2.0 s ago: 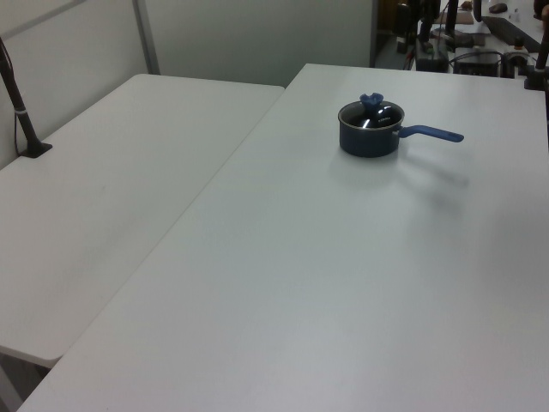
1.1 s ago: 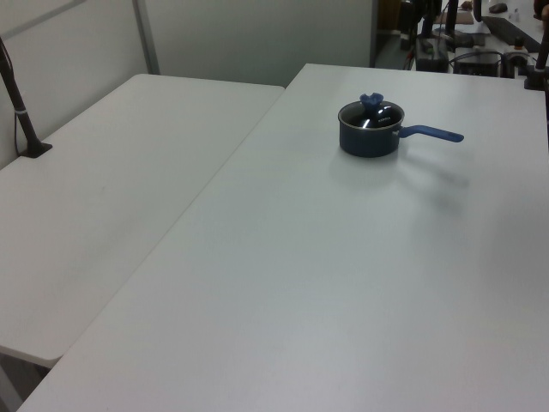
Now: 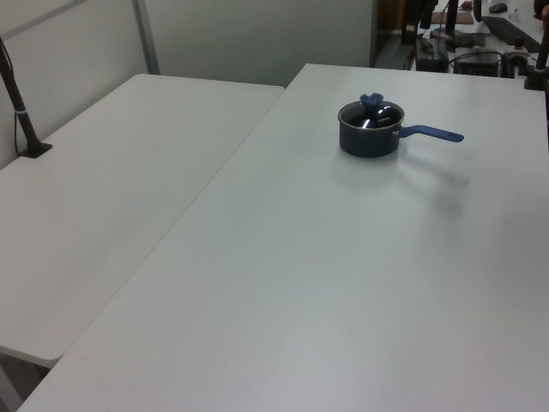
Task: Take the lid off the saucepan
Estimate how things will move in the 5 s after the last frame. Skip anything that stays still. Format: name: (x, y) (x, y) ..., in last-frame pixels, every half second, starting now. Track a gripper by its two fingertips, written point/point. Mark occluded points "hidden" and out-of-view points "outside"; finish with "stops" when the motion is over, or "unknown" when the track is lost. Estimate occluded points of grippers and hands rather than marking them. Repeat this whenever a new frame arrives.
gripper: (425, 29)/(411, 42) (431, 28)/(414, 37) (420, 27)/(398, 32) (409, 43)/(382, 46) (392, 75)/(363, 76) (383, 92)/(354, 94) (382, 97)/(354, 99) (382, 98)/(355, 100) (383, 100)/(358, 103) (384, 103)/(359, 106) (383, 111)/(359, 114)

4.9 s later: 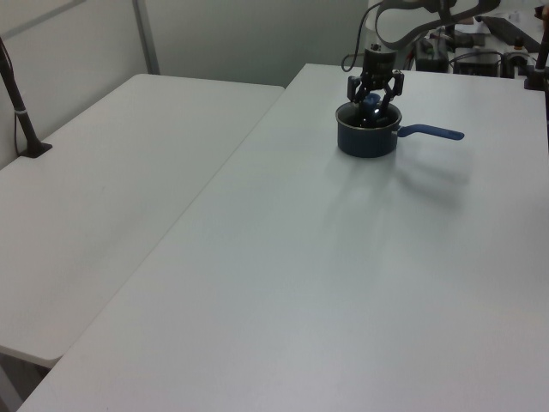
glass lid with blue knob: (369, 114) (369, 113) (370, 113) (372, 108) (371, 109) (361, 116) (347, 134) (345, 156) (349, 177) (353, 192) (353, 199)
gripper: (383, 112)/(359, 116) (384, 105)/(359, 108) (384, 101)/(360, 104) (383, 95)/(362, 97) (386, 90)/(364, 92) (370, 103)/(349, 107) (354, 119)/(333, 124) (353, 152)/(333, 160) (357, 163)/(338, 172) (359, 176)/(342, 188) (360, 184)/(344, 196)

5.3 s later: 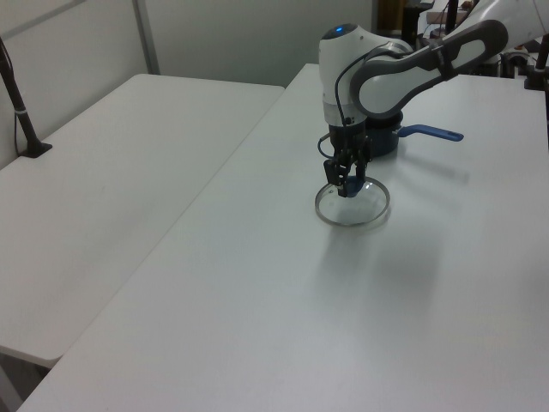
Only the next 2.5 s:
gripper: (360, 184)/(344, 197) (364, 197)/(348, 211) (366, 194)/(346, 212) (378, 160)/(358, 181) (402, 86)/(385, 100) (404, 81)/(387, 96)

